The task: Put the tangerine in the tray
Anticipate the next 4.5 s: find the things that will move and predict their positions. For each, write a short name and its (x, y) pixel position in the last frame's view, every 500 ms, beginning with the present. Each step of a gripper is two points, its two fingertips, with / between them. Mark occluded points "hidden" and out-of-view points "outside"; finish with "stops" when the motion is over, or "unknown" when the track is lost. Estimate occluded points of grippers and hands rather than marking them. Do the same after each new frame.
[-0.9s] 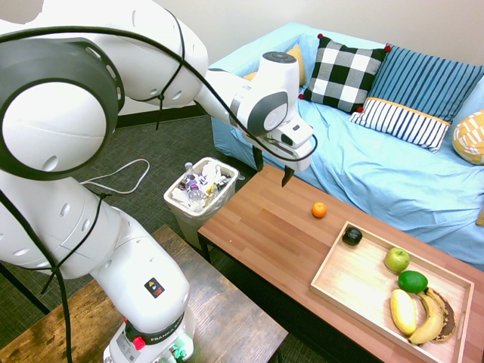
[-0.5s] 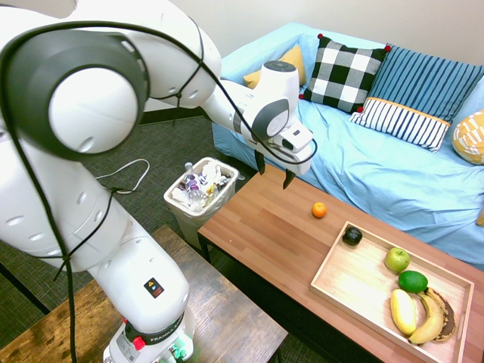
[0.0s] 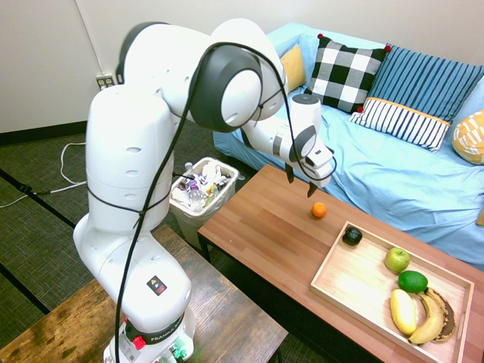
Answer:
orange tangerine: (319, 210) (319, 210) (319, 210) (320, 210) (321, 208) (349, 219) (361, 249) (354, 278) stops
gripper: (311, 194)/(294, 181) (325, 210)/(312, 197) (327, 220)/(315, 206) (327, 219)/(315, 205) (324, 214)/(317, 205) (346, 201)/(338, 193) (371, 272)/(363, 259) (358, 284)/(352, 272) (358, 288)/(353, 276) (357, 288)/(352, 276)

